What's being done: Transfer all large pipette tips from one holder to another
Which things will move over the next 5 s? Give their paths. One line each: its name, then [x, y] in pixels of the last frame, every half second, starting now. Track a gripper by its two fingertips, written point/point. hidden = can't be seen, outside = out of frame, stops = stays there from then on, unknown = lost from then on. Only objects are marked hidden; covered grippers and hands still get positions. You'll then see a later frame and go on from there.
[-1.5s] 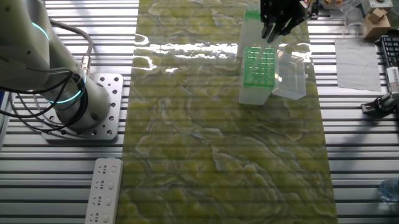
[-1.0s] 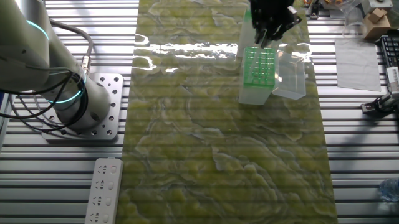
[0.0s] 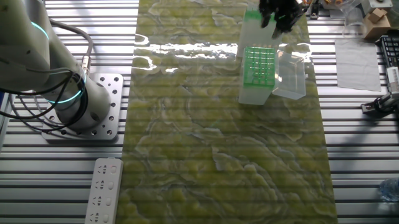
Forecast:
gripper: [264, 28]/[274, 37] [277, 15]/[280, 20] [279, 10]/[279, 10] [277, 7]/[277, 7] [277, 8]/[277, 8] [276, 11]/[276, 11] [275, 13]/[275, 13] [274, 15]/[274, 15] [273, 16]/[273, 16] [270, 19]/[270, 19] [268, 24]/[268, 24]

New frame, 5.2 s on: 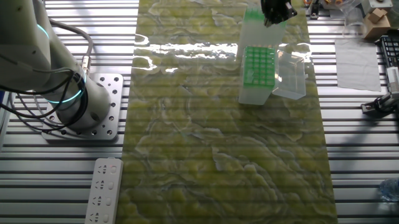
gripper: [267, 28]/[267, 28] [266, 31]/[266, 31] [271, 21]/[271, 21] [271, 13]/[271, 13] [272, 9]/[272, 9] [272, 9]/[272, 9] [271, 9]/[271, 9] [270, 2]/[270, 2] outside outside outside

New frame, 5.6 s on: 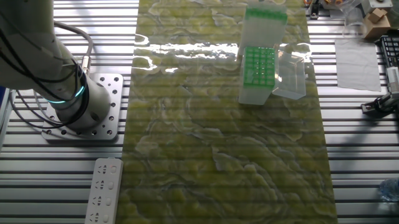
large clear pipette tip: [277, 26] [277, 26] [277, 29] [277, 31] [277, 35] [277, 38] stops
gripper: [260, 1]/[260, 1] [259, 4]/[259, 4] [259, 6]/[259, 6] [259, 9]/[259, 9] [257, 13]/[257, 13] [254, 16]/[254, 16] [256, 13]/[256, 13] [278, 12]/[278, 13] [281, 16]/[286, 20] [279, 17]/[288, 25] [280, 22]/[287, 27]

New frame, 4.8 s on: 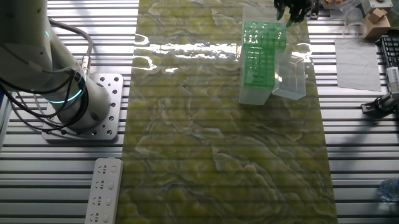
large clear pipette tip: [277, 39] [277, 39] [277, 39] [280, 32] [283, 21] [286, 10] [286, 8] stops
gripper: [279, 20]/[289, 27] [281, 24]/[286, 28] [281, 24]/[284, 27] [284, 20]/[286, 22] [290, 6]/[292, 8] outside outside outside stops

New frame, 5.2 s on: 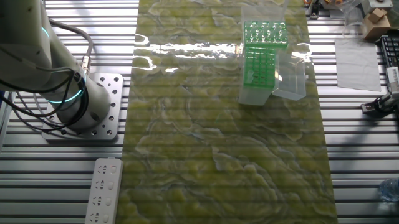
large clear pipette tip: [284, 6] [283, 5] [280, 4] [274, 4] [264, 6] [263, 8] [265, 10] [266, 11] stops

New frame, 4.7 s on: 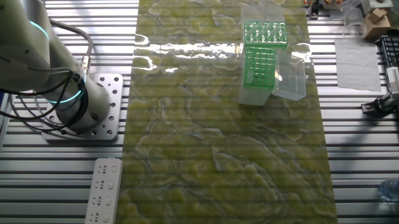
large clear pipette tip: [266, 12] [262, 15] [261, 28] [257, 33] [257, 33] [258, 32] [258, 32] [258, 32] [260, 39] [259, 45] [258, 47]
gripper: outside [264, 1]/[268, 2] [263, 13]/[266, 14] [258, 19]/[262, 20] [259, 20]/[262, 20] [261, 16]/[264, 16] [260, 15]/[263, 16] [260, 16]/[263, 17] [263, 27]/[266, 28] [261, 33]/[265, 34] [259, 34]/[263, 36]

